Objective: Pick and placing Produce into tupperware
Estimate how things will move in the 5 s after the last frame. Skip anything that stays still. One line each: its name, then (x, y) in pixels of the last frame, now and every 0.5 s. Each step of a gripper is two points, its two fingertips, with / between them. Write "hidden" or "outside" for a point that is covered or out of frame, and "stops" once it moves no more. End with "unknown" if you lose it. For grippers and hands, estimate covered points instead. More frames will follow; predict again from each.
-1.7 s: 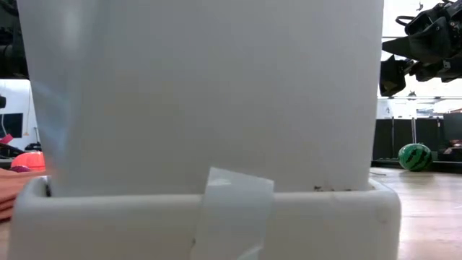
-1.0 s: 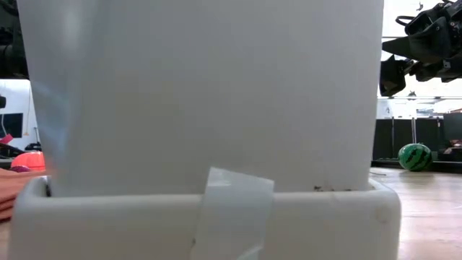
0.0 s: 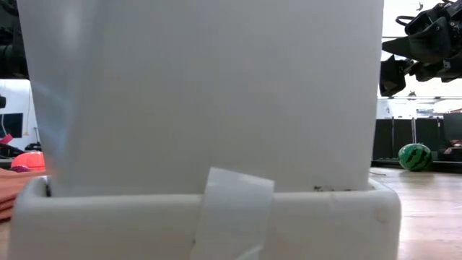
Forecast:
right gripper: (363, 69)/(378, 45) (363, 69)/(378, 45) (363, 69)/(378, 45) (363, 69)/(378, 45) (363, 69)/(378, 45) (363, 69)/(378, 45) (363, 70)/(377, 46) (361, 62)/(375, 41) (365, 18)/(383, 7) outside (358, 42)/(382, 49)

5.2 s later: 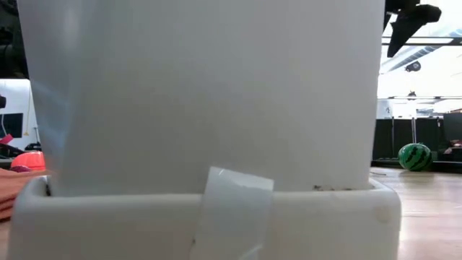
green toy watermelon: (415, 157) (415, 157) (415, 157) (415, 157) (415, 157) (415, 157) (416, 157) (420, 157) (410, 157) (406, 157) (402, 157)
right gripper: (378, 43)/(390, 57) (398, 87)/(420, 86) (399, 114)/(427, 107) (380, 123)/(409, 120) (398, 143)/(429, 137) (399, 148)/(433, 143) (401, 156)/(442, 153) (400, 163)/(440, 161) (393, 168)/(434, 166) (386, 165)/(425, 165) (383, 164)/(421, 165)

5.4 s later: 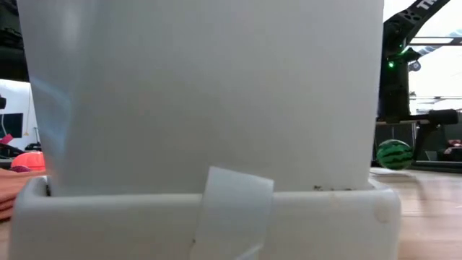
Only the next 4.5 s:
left gripper: outside outside outside outside outside outside outside outside (47, 136)/(77, 131) (43, 149)/(74, 146)

